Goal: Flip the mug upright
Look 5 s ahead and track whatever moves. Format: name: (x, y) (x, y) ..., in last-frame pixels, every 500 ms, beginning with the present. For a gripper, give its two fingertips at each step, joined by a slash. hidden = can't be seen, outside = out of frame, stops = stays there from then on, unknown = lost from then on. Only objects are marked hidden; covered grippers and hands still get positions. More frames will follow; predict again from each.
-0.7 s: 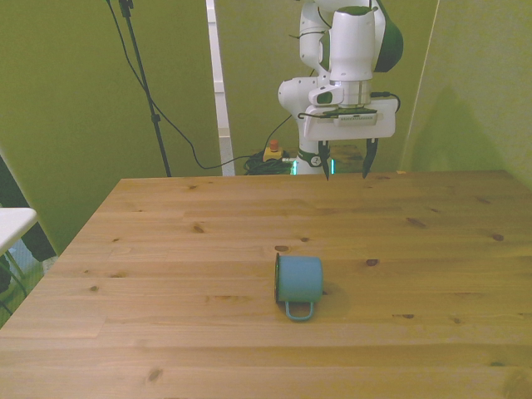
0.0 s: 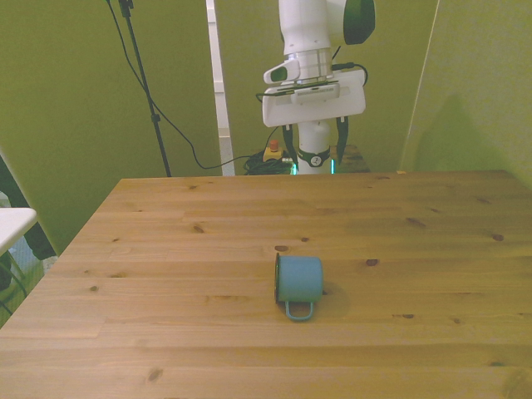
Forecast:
blue enamel mug: (298, 282) (298, 282) (298, 282) (298, 282) (298, 282) (298, 282) (300, 282) (302, 282) (312, 283) (325, 283) (326, 280)
gripper: (300, 165)/(337, 160) (279, 186)/(321, 178) (240, 213)/(281, 203) (245, 247)/(286, 232) (273, 260)/(312, 241) (285, 268)/(320, 245) (300, 277)/(331, 250) (313, 274)/(343, 246) (319, 278)/(350, 250) (330, 277)/(351, 259) (340, 272)/(351, 263)

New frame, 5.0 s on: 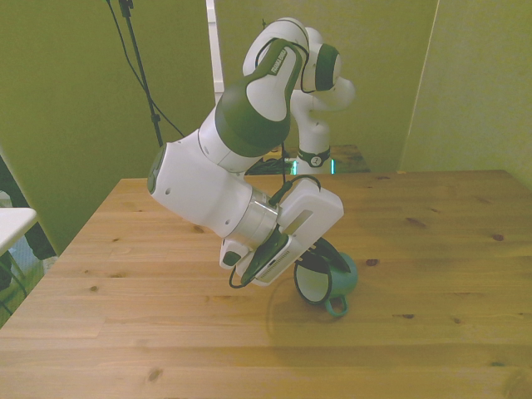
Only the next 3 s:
blue enamel mug: (326, 280) (317, 254) (308, 231) (301, 223) (295, 217) (293, 222) (293, 224)
gripper: (340, 272)/(351, 263) (345, 257)/(345, 256) (334, 217)/(334, 217) (324, 214)/(324, 214) (314, 213)/(314, 213) (311, 220)/(311, 220) (310, 222)/(310, 222)

